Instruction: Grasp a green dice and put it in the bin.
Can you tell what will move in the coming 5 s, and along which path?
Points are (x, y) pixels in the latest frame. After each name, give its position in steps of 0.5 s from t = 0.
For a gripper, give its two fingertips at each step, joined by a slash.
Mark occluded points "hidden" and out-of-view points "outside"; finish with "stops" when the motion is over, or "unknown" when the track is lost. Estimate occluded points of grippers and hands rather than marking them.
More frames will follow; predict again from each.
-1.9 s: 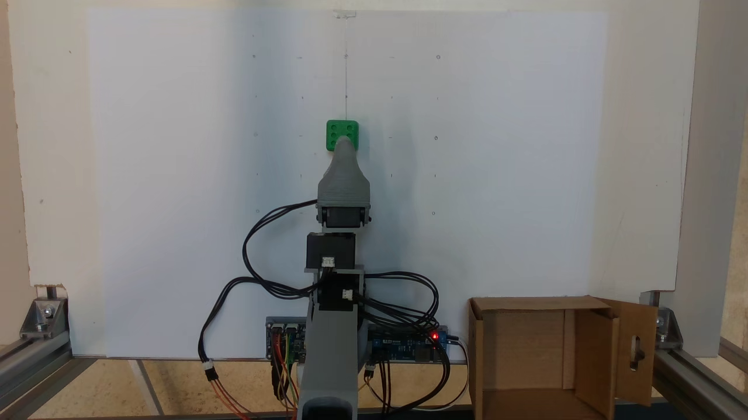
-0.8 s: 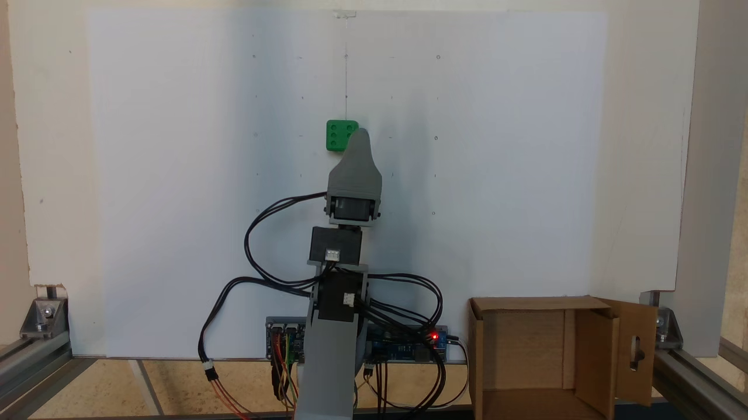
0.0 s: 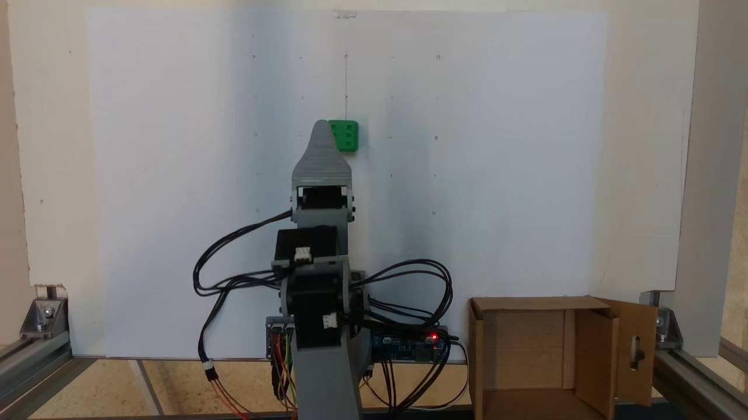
gripper: (318, 110)/(319, 152) (333, 147)/(325, 197) (332, 121)/(325, 170) (333, 117)/(326, 165) (333, 113)/(326, 160) (338, 119)/(330, 165) (338, 112)/(331, 157) (335, 109)/(333, 154) stops

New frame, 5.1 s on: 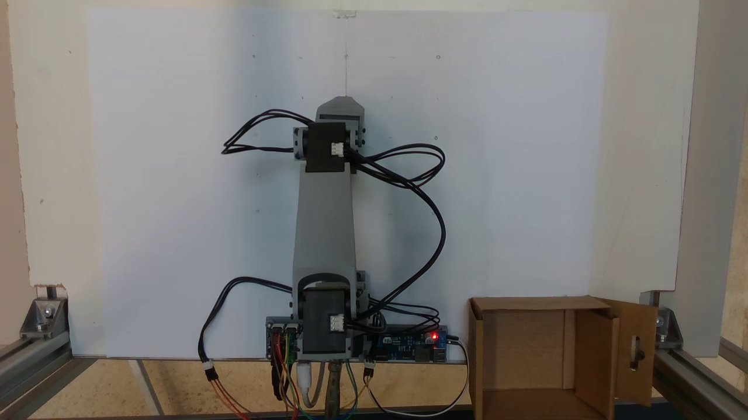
green dice: hidden hidden hidden hidden hidden (488, 226) (546, 343) (561, 354) (548, 346) (536, 338) (526, 331)
gripper: (342, 108)/(339, 152) (347, 109)/(343, 149) (346, 127)/(344, 149) (355, 125)/(349, 149) (393, 122)/(381, 147) (515, 206)/(489, 219) (574, 345)/(545, 344) (587, 358)/(561, 357) (603, 356)/(556, 356) (642, 284)/(581, 286) (477, 98)/(445, 142)

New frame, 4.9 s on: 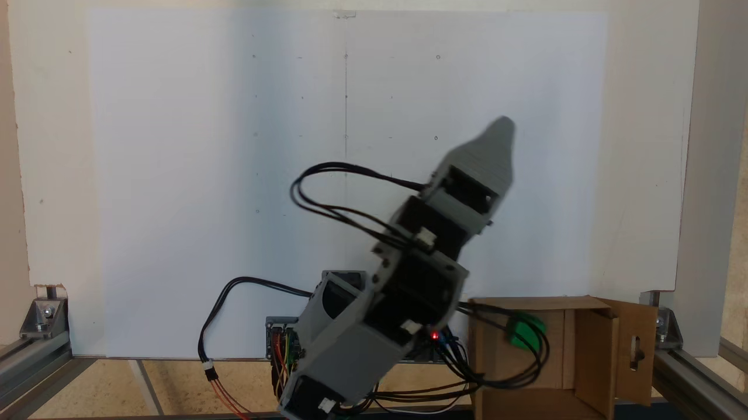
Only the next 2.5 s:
gripper: (528, 114)/(486, 152) (381, 95)/(372, 139) (333, 84)/(336, 111) (335, 96)/(338, 106) (336, 133)/(339, 130) (339, 145)/(342, 148)

